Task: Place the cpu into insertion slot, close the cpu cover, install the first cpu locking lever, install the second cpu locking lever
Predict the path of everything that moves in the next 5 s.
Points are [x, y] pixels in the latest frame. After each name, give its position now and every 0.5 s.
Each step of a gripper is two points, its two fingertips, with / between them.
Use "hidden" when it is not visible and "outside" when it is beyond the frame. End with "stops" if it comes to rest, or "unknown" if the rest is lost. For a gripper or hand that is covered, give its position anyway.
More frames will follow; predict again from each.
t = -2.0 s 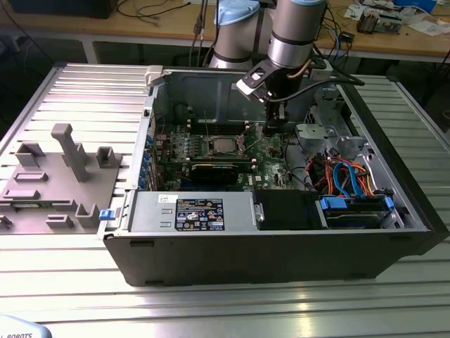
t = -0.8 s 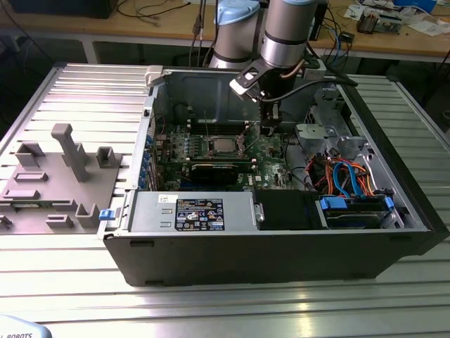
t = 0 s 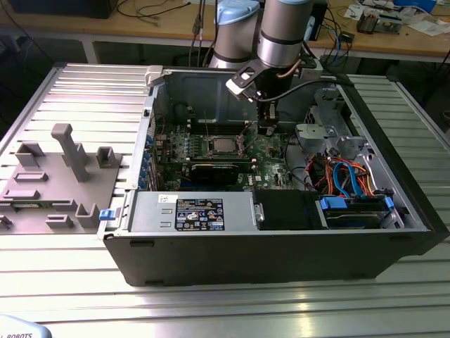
gripper: [261, 133]/[261, 133] [260, 133]/[260, 133] [259, 133]/[258, 132] [257, 133]/[257, 132] [256, 133]/[256, 133] [254, 133]/[254, 133] [253, 133]/[253, 133] [252, 133]/[252, 133] [251, 133]/[250, 133] stops

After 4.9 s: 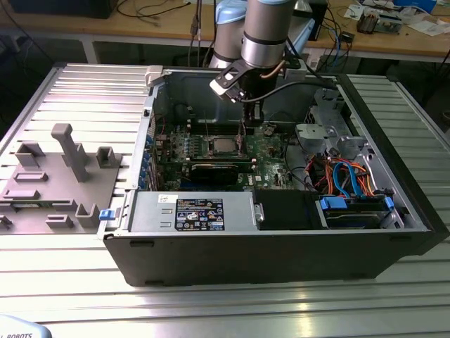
metal CPU socket cover: [239, 134] [232, 139] [226, 144] stops
gripper: [248, 133]/[248, 133] [246, 133]/[246, 133] [244, 133]/[244, 133] [242, 134]/[242, 133] [240, 134]/[240, 134] [238, 134]/[238, 134] [237, 134]/[237, 134] [236, 134]/[236, 134] [235, 135]/[235, 134] stops

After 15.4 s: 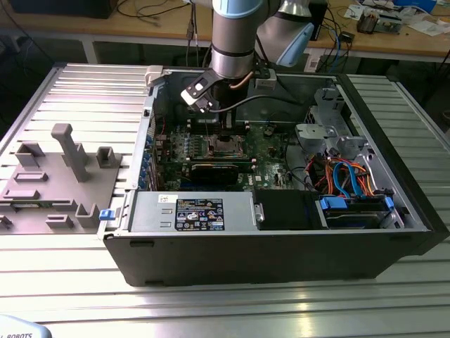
gripper: [225, 140]/[224, 140] [224, 141]/[224, 141] [218, 143]/[218, 143] [226, 139]/[226, 139] [226, 138]/[226, 138] [227, 136]/[227, 136] [227, 135]/[227, 134] [227, 133]/[227, 132] stops

